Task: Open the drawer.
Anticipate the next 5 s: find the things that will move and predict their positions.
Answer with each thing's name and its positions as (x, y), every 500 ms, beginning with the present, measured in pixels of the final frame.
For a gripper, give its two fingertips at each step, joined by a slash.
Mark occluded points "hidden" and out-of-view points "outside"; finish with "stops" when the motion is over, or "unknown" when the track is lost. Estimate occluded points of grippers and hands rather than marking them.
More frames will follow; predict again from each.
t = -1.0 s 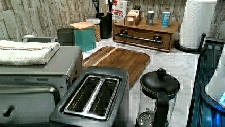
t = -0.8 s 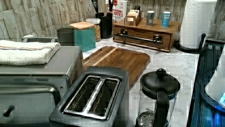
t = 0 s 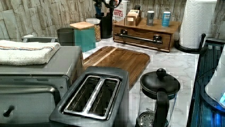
wooden drawer with black pipe handle: (144, 34) (144, 34) (144, 34) (144, 34) (144, 34) (144, 34) (144, 34) (144, 34) (144, 35) (140, 38) (136, 42)
black robot gripper: (99, 16)/(111, 14) (115, 21)/(125, 19) (127, 26)/(137, 23) (127, 28)/(136, 24) (127, 29)/(135, 25) (125, 38)/(133, 32) (126, 44)/(134, 37) (126, 44)/(134, 37) (124, 44)/(131, 39) (118, 47)/(125, 43) (110, 54)/(117, 49)

